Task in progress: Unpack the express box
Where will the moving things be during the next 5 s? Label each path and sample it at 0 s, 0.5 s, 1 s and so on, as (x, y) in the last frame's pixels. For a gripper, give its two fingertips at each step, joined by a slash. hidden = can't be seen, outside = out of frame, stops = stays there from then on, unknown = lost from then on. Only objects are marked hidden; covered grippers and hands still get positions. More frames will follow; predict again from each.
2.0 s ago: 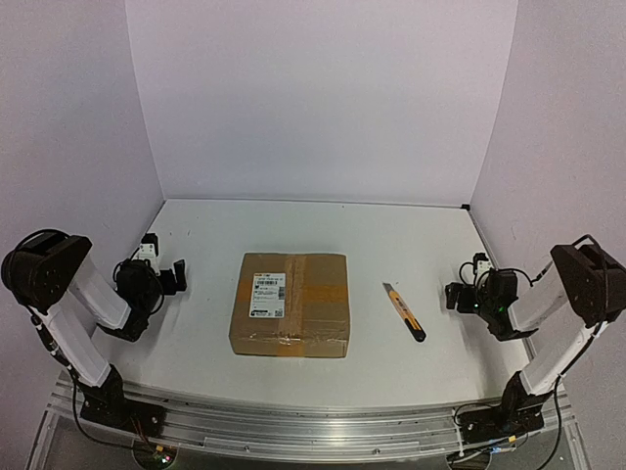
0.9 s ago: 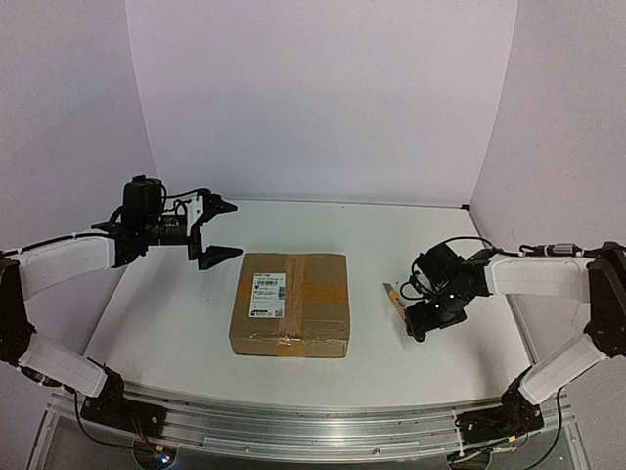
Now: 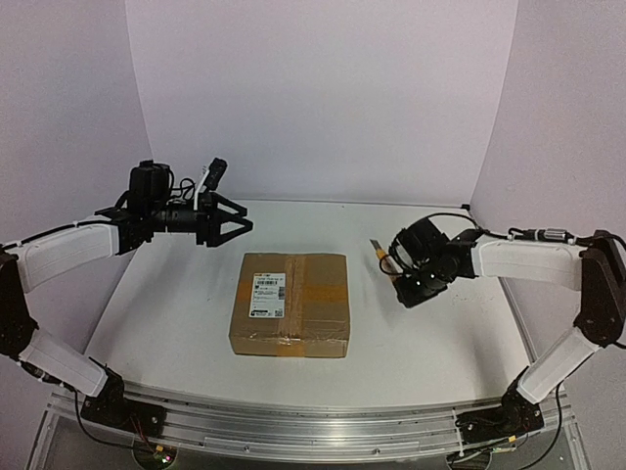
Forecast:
orange utility knife: (391, 271) (312, 217) (291, 208) (288, 199) (294, 204) (308, 231) (300, 262) (293, 255) (281, 261) (287, 244) (287, 235)
robot's left gripper: (246, 213)/(252, 226) (282, 196)/(292, 190) (286, 178)/(287, 177) (285, 170)/(285, 168) (283, 168)/(283, 167) (239, 187)/(242, 204) (275, 229)/(262, 262) (272, 253)/(270, 258) (265, 268)/(264, 270) (269, 254)/(268, 256) (270, 249)/(269, 251)
robot's right gripper: (400, 298)/(408, 294) (314, 230)/(323, 225) (300, 236)/(310, 229) (298, 209)/(322, 209) (281, 215)/(282, 216) (328, 253)/(332, 252) (312, 275)/(315, 269) (306, 267)/(309, 261) (299, 280)/(319, 253) (291, 252)/(306, 237) (291, 235)/(296, 230)

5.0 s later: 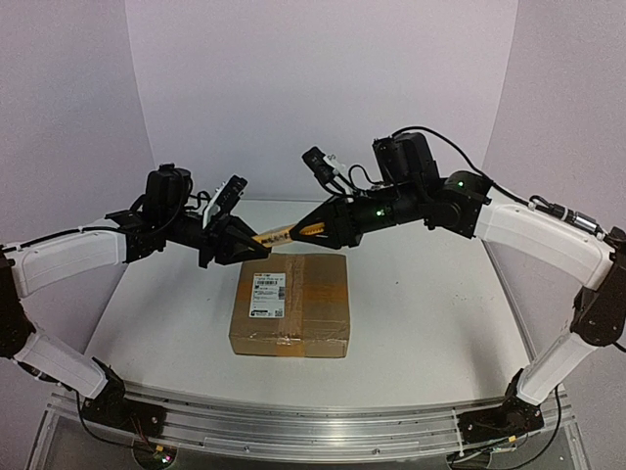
taped cardboard box: (291, 305) (291, 305) (290, 305) (290, 305) (292, 315) (297, 336) (297, 336) (312, 332) stops
orange utility knife: (287, 235) (297, 242) (319, 245) (351, 245) (335, 250) (319, 256) (318, 276) (319, 271) (316, 273) (313, 275) (311, 277)
robot's left gripper: (270, 249)/(269, 251) (273, 248)/(270, 254) (262, 202)/(264, 230) (253, 246)/(242, 278) (254, 264)/(238, 295) (253, 283)/(231, 316) (265, 311)/(236, 342) (274, 312)/(253, 337) stops
robot's right gripper: (291, 235)/(296, 230) (293, 238)/(296, 236) (340, 229)/(346, 228) (343, 242)/(349, 243) (329, 247)/(335, 247) (311, 257)/(317, 256) (307, 276)/(313, 275) (308, 269)/(314, 267) stops

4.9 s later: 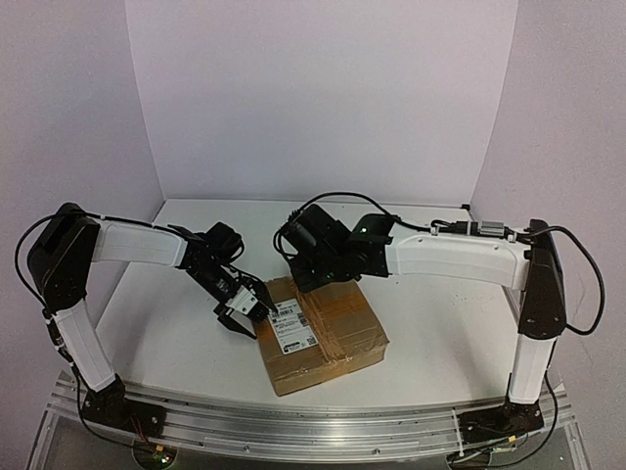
orange utility knife: (311, 277) (312, 279) (313, 277) (313, 272) (314, 266) (315, 271) (314, 272) (316, 273) (320, 281) (327, 297) (331, 305)
robot's right gripper: (304, 271)/(310, 269) (307, 274)/(313, 271) (310, 276)/(315, 273) (307, 268)/(313, 266) (305, 263)/(311, 261) (307, 268)/(313, 266) (308, 274)/(313, 272) (308, 275)/(314, 273) (314, 279)/(320, 277) (320, 300)/(326, 297) (324, 306)/(331, 304)

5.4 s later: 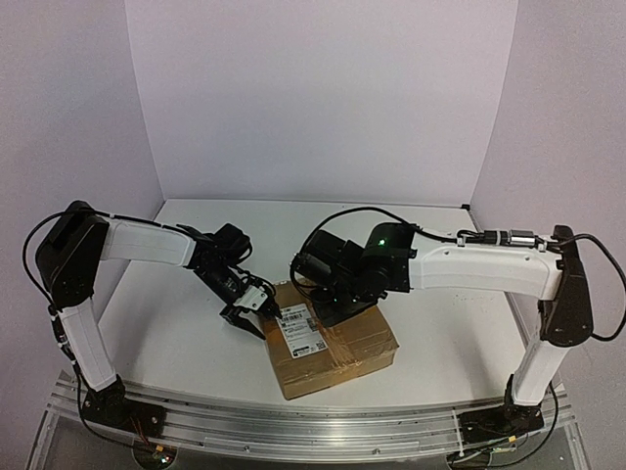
taped cardboard box: (325, 336) (325, 341) (325, 345) (325, 347) (324, 349) (324, 351) (330, 347) (328, 346) (323, 341) (318, 339) (314, 336)
orange utility knife: (335, 310) (340, 315) (343, 323) (345, 327) (348, 323) (351, 319) (353, 317) (345, 312) (342, 316) (342, 321) (342, 326)
robot's left gripper: (278, 318)/(264, 336) (278, 319)/(264, 337) (276, 318)/(262, 337) (275, 311)/(260, 332) (297, 273)/(302, 293) (313, 295)/(321, 311) (320, 303)/(321, 304) (312, 298)/(313, 300) (305, 293)/(307, 295) (302, 292)/(304, 293) (295, 288)/(297, 290)
robot's right gripper: (327, 313)/(334, 310) (333, 320)/(339, 317) (335, 326)/(341, 323) (338, 333)/(344, 330) (342, 327)/(348, 325) (342, 325)/(348, 323) (344, 321)/(350, 319) (335, 322)/(342, 320) (333, 323)/(340, 321) (331, 326)/(338, 324) (331, 332)/(337, 331)

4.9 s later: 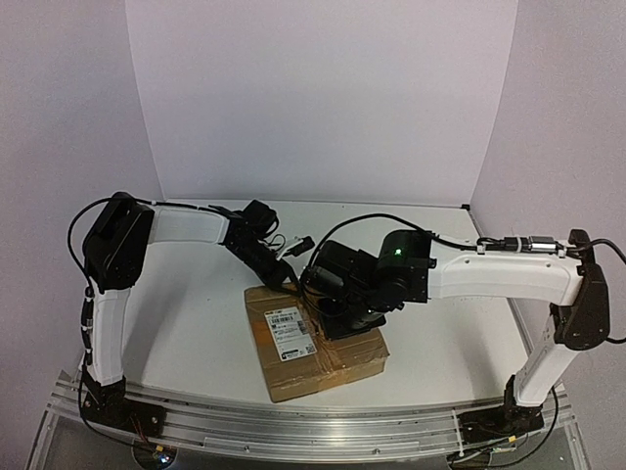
taped cardboard box: (315, 337) (311, 333) (306, 329) (299, 319) (293, 311) (259, 246) (258, 252) (265, 282) (268, 287) stops
orange utility knife: (342, 325) (340, 328) (338, 331) (336, 332) (334, 334) (367, 412) (378, 333) (293, 287) (298, 287) (300, 289) (303, 291)
robot's left gripper: (297, 289)/(298, 291) (292, 285)/(294, 287) (288, 282)/(290, 284) (276, 271)/(278, 273) (274, 267)/(276, 269) (234, 217)/(236, 219) (230, 228)/(233, 229) (240, 249)/(243, 251) stops
robot's right gripper: (331, 331)/(338, 329) (328, 334)/(335, 333) (326, 337)/(333, 335) (323, 337)/(330, 335) (323, 339)/(330, 337) (365, 425)/(372, 420) (371, 331)/(378, 330) (294, 293)/(300, 289) (300, 291)/(306, 288) (300, 300)/(305, 297) (302, 298)/(307, 295)

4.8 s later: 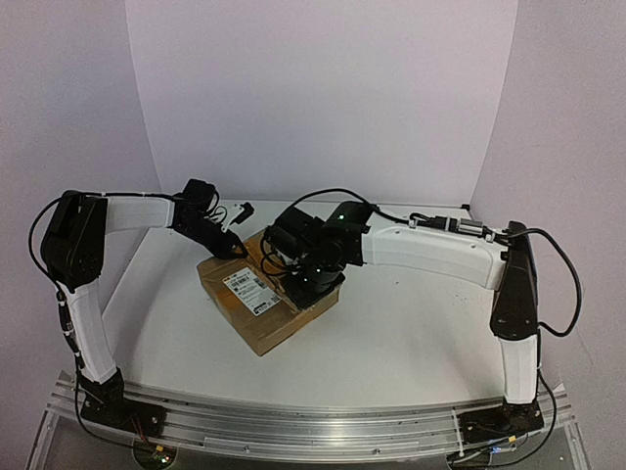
taped cardboard box: (268, 287) (270, 288) (270, 288) (271, 290) (273, 293) (272, 296) (263, 297) (251, 312) (249, 314) (249, 314) (260, 307)
orange utility knife: (300, 291) (307, 291) (309, 292) (315, 302) (323, 308) (336, 317) (374, 342) (371, 320) (363, 326) (352, 325) (352, 327)
robot's left gripper: (242, 253)/(245, 255) (244, 253)/(246, 255) (244, 253)/(246, 256) (244, 254)/(247, 256) (244, 254)/(247, 257) (246, 260)/(249, 262) (233, 265)/(236, 266) (204, 288)/(215, 288) (221, 259)/(223, 300) (248, 336)/(228, 377) (265, 324)/(254, 356)
robot's right gripper: (301, 298)/(306, 294) (308, 297)/(313, 294) (309, 301)/(315, 298) (314, 313)/(320, 309) (315, 319)/(320, 315) (331, 331)/(337, 328) (375, 358)/(382, 355) (367, 322)/(373, 324) (355, 329)/(360, 332) (345, 330)/(349, 333) (346, 333)/(351, 336)

